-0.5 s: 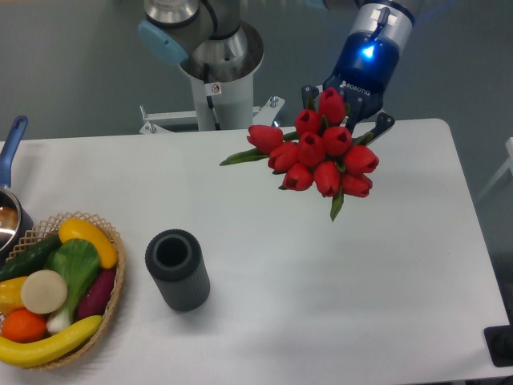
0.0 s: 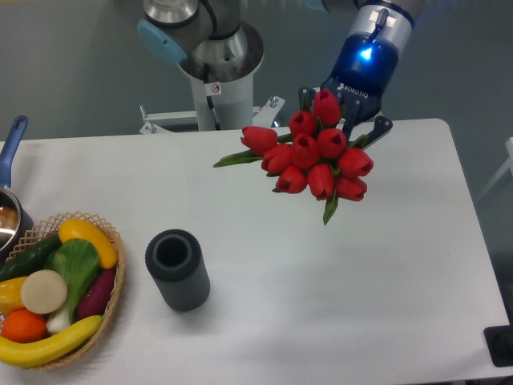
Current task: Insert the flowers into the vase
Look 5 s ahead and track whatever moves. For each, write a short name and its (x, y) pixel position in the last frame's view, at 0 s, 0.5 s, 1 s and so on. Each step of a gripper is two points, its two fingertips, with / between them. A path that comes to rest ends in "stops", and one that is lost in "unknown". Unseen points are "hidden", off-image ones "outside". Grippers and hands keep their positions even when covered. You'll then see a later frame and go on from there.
red tulip bouquet: (309, 153) (254, 159) (200, 164) (155, 161) (129, 167) (123, 180) (140, 205) (150, 224) (153, 235) (154, 243) (161, 245)
gripper: (326, 174)/(309, 167) (303, 194)/(288, 186) (231, 202)/(218, 191) (166, 196)/(157, 182) (129, 210)/(122, 196) (131, 214)/(124, 200) (148, 233)/(141, 218) (154, 246)/(146, 231) (158, 258)/(151, 243) (157, 263)/(149, 247) (165, 273)/(148, 241)

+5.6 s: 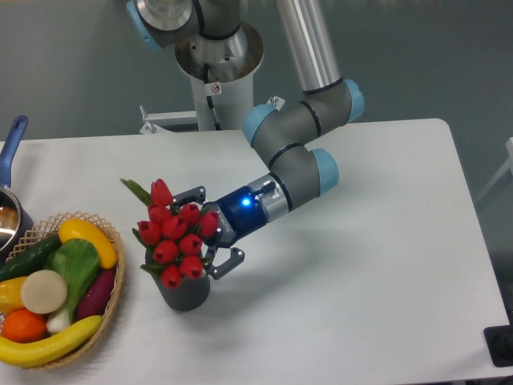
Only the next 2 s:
dark gray ribbed vase: (177, 270) (184, 265) stops
gripper: (181, 275)/(156, 230) (206, 265)/(177, 225) (209, 260)/(181, 222) (268, 252)/(233, 220) (413, 186)/(363, 174)

